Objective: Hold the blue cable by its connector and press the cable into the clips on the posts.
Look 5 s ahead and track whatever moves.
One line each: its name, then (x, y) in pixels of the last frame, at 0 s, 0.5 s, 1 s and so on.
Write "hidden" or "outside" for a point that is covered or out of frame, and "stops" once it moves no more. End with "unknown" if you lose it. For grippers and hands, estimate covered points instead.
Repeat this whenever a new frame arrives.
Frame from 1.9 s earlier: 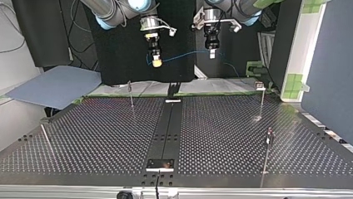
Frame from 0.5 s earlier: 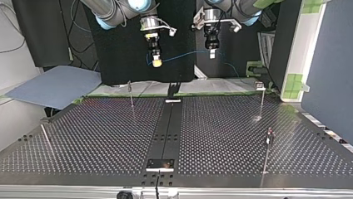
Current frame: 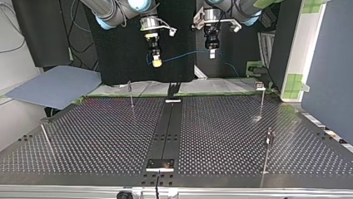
blue cable: (203, 52) (203, 52) (203, 52) (203, 52) (204, 49) (205, 48) (205, 47) (205, 45) (206, 44) (206, 52) (207, 60)
robot's left gripper: (212, 57) (212, 57) (212, 57) (212, 57) (213, 55) (213, 53) (213, 53) (213, 53) (219, 47) (226, 53) (235, 63)
robot's right gripper: (158, 63) (158, 63) (158, 63) (158, 63) (159, 62) (165, 54) (165, 54) (165, 54) (156, 53) (157, 69) (157, 83)

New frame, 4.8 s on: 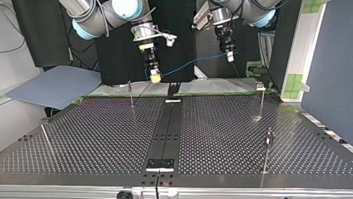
blue cable: (205, 58) (209, 63) (216, 72) (226, 86) (238, 103) (248, 114) (253, 118) (253, 123) (255, 128) (255, 133) (255, 138)
robot's left gripper: (231, 60) (241, 68) (250, 80) (261, 96) (273, 108) (295, 124) (291, 126) (297, 132) (300, 138) (303, 148) (298, 154)
robot's right gripper: (157, 78) (154, 89) (164, 99) (172, 108) (172, 127) (172, 130) (177, 128) (179, 127) (178, 130) (174, 131) (167, 135)

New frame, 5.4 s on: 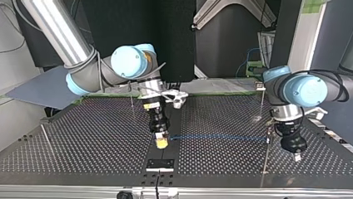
robot's left gripper: (298, 159) (298, 161) (295, 161) (290, 155) (280, 136) (275, 115) (282, 116) (276, 120) (276, 122) (276, 121) (268, 122)
robot's right gripper: (164, 141) (169, 143) (170, 153) (170, 153) (173, 151) (174, 148) stops

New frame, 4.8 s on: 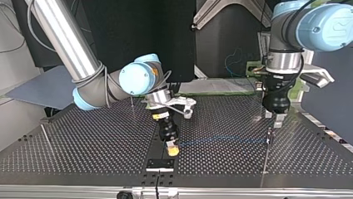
blue cable: (255, 140) (255, 140) (255, 140) (255, 140) (255, 140) (255, 140) (253, 136) (251, 131) (247, 125) (246, 120) (244, 115)
robot's left gripper: (274, 121) (259, 130) (238, 135) (248, 144) (245, 145) (245, 147) (247, 148) (240, 141) (216, 123) (198, 102) (200, 94)
robot's right gripper: (175, 147) (175, 148) (174, 148) (173, 148) (174, 147) (174, 147) (173, 148) (171, 141) (166, 128) (160, 120) (156, 110)

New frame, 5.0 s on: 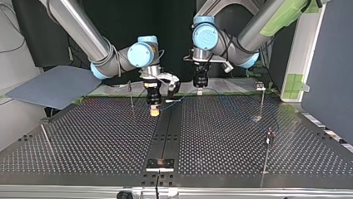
blue cable: (244, 115) (243, 112) (242, 111) (240, 110) (236, 114) (232, 116) (229, 115) (226, 114) (225, 113) (224, 111) (223, 109)
robot's left gripper: (200, 94) (197, 90) (196, 87) (194, 81) (187, 77) (174, 70) (164, 69) (159, 72) (156, 72) (152, 78) (148, 87)
robot's right gripper: (156, 110) (152, 99) (149, 81) (140, 66) (129, 56) (123, 55) (115, 63) (113, 71) (108, 78) (100, 83) (96, 87)

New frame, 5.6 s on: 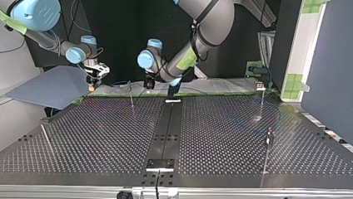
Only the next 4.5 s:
blue cable: (221, 107) (220, 107) (220, 107) (219, 106) (218, 106) (218, 106) (218, 107) (216, 108) (215, 110) (213, 112)
robot's left gripper: (149, 92) (149, 91) (146, 93) (146, 85) (144, 87) (145, 90) (148, 93) (153, 96) (153, 99) (158, 103)
robot's right gripper: (94, 87) (95, 87) (95, 88) (94, 85) (90, 88) (87, 90) (92, 93) (91, 94) (88, 95) (86, 99)

